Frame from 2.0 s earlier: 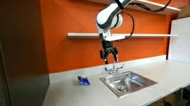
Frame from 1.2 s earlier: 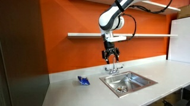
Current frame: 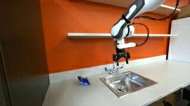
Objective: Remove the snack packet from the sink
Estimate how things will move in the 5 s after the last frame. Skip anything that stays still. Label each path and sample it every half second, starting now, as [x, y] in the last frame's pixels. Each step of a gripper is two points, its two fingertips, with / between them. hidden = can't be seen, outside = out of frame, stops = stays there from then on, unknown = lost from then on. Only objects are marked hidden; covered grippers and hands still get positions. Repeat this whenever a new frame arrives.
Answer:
gripper: [127, 64]/[118, 66] [127, 68]/[119, 70] [126, 73]/[118, 75] [127, 78]/[119, 81] [125, 83]/[117, 86] [125, 86]/[117, 89] [125, 88]/[117, 90] [125, 88]/[117, 91] [125, 88]/[117, 90] [125, 89]/[117, 91] [125, 90]/[117, 92]

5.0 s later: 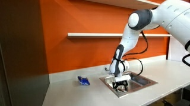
black and silver snack packet: [122, 90] [122, 90] [122, 90] [122, 90] [121, 89] [118, 86] [116, 83] [116, 80] [115, 79] [109, 81] [103, 86]
gripper: [125, 90]/[117, 92] [124, 90]/[117, 92] [122, 91]/[119, 92] [120, 91]/[120, 91] [119, 89]/[119, 90] [117, 85]/[117, 85] [116, 82]/[115, 82] [115, 80]/[114, 80] [114, 78]/[113, 78] [109, 79]/[108, 80] [101, 85]/[101, 85]

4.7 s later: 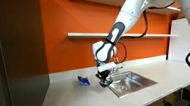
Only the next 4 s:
black and silver snack packet: [106, 82] [101, 89] [100, 90] stops
gripper: [105, 82]/[104, 82] [99, 88]/[99, 89] [99, 90]/[97, 92] [100, 87]/[94, 92] [100, 85]/[92, 90] [100, 79]/[92, 84] [111, 74]/[103, 77] [121, 74]/[111, 77] [123, 75]/[114, 77]

